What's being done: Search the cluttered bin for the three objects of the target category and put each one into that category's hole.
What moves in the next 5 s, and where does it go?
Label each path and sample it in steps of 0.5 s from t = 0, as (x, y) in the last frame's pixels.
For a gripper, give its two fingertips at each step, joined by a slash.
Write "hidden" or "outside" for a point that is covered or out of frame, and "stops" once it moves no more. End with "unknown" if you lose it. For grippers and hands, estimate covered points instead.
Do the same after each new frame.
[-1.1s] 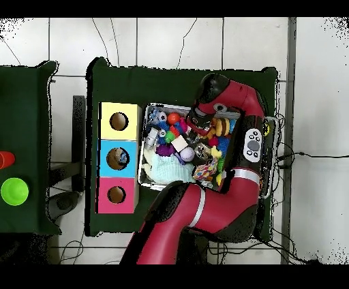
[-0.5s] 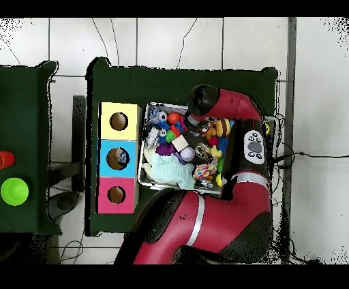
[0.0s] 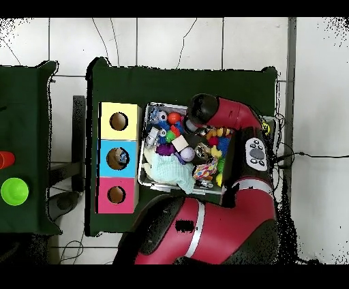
gripper: (197, 130)/(197, 130) (193, 125)/(193, 125) (182, 109)/(182, 109) (160, 100)/(160, 100) (159, 96)/(159, 96) (162, 97)/(170, 106) (175, 98)/(182, 107) (176, 97)/(182, 106) (172, 96)/(179, 106) (166, 97)/(173, 106) (164, 95)/(171, 104)

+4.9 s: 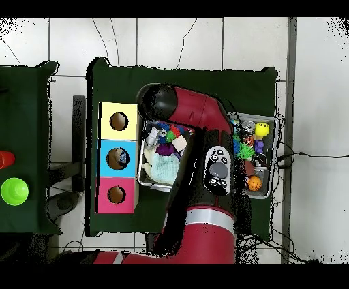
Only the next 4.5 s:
gripper: (164, 96)/(171, 105) (164, 93)/(171, 102) (164, 91)/(171, 100) (162, 90)/(169, 98) (150, 90)/(157, 98) (139, 90)/(147, 99) (143, 85)/(151, 95) (148, 87)/(155, 96) (151, 96)/(158, 105) (153, 100)/(160, 108)

